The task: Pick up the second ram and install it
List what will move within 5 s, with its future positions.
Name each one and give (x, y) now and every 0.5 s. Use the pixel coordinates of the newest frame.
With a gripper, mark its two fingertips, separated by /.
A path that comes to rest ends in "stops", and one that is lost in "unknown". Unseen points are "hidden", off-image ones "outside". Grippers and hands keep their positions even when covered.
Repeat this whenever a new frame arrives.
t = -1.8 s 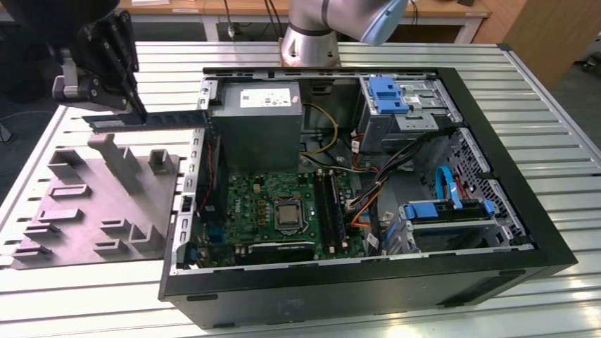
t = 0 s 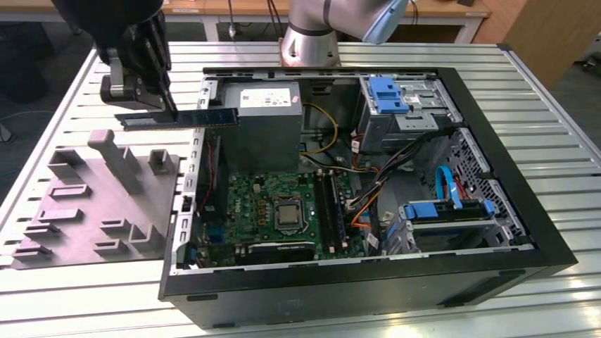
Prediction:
dark blue RAM stick: (177, 118) (187, 118) (197, 117) (206, 117) (219, 116) (234, 115) (250, 115) (267, 115) (282, 115) (288, 116) (288, 117)
gripper: (171, 128)/(170, 131) (180, 127)/(180, 130) (189, 127)/(188, 129) (198, 126)/(198, 128) (209, 125)/(209, 127) (227, 124)/(227, 127) (243, 123)/(243, 126) (259, 123)/(259, 125) (274, 122)/(274, 125) (280, 123)/(281, 126) (281, 124)/(281, 127)

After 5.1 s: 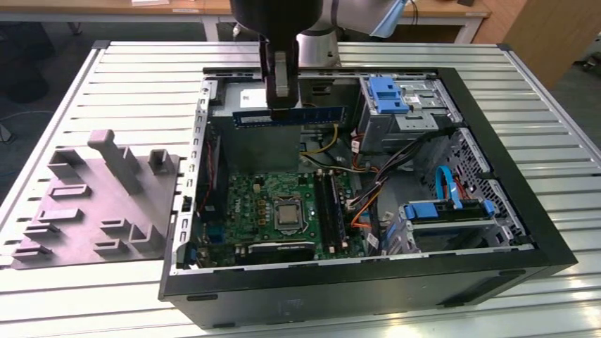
dark blue RAM stick: (288, 117) (288, 120) (287, 122) (287, 124) (286, 127) (289, 131) (290, 135) (291, 139) (291, 143) (290, 148) (290, 150)
gripper: (281, 124)/(281, 127) (279, 124)/(279, 127) (279, 125)/(279, 127) (279, 128)/(279, 131) (280, 133)/(280, 135) (283, 137)/(283, 140) (284, 141)/(284, 143) (284, 145)/(285, 147) (285, 149)/(285, 152) (284, 153)/(285, 156) (284, 156)/(285, 158)

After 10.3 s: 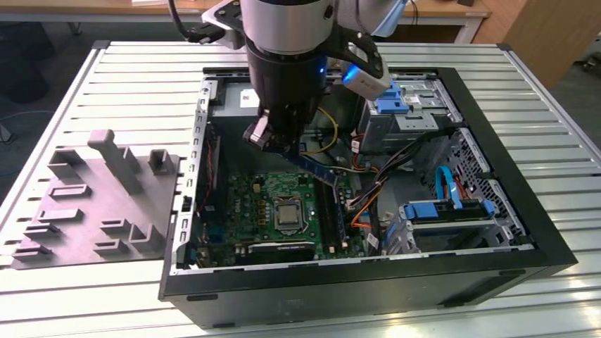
gripper: (292, 160)/(290, 162) (293, 161)/(291, 163) (293, 163)/(291, 164) (294, 164)/(292, 166) (295, 166)/(293, 167) (296, 167)/(293, 169) (296, 169)/(294, 170) stops

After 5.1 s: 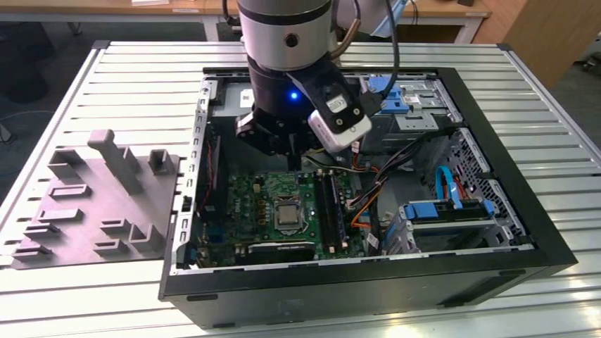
dark blue RAM stick: (295, 170) (298, 171) (305, 172) (316, 173) (324, 174) (329, 175) (329, 177) (329, 179) (328, 181) stops
gripper: (298, 172)/(295, 172) (300, 173)/(297, 173) (307, 173)/(304, 173) (317, 173)/(315, 173) (327, 173)/(325, 173) (330, 175)/(327, 176) (329, 179)/(327, 179) (327, 181)/(325, 182) stops

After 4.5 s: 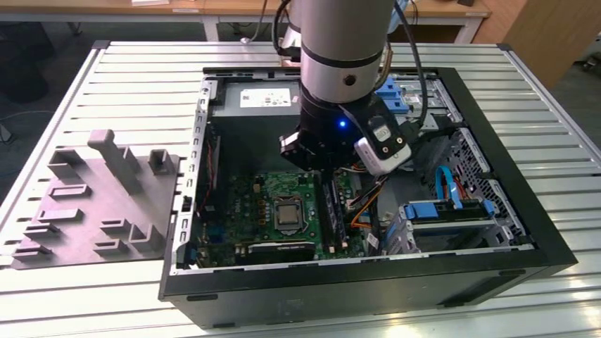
dark blue RAM stick: (328, 183) (328, 184) (328, 185) (328, 187) (329, 188) (329, 190) (329, 192) (329, 193) stops
gripper: (328, 185)/(326, 185) (329, 186)/(326, 186) (329, 187)/(327, 187) (330, 188)/(327, 188) (330, 189)/(328, 190) (331, 190)/(329, 191) (331, 192)/(329, 192) stops

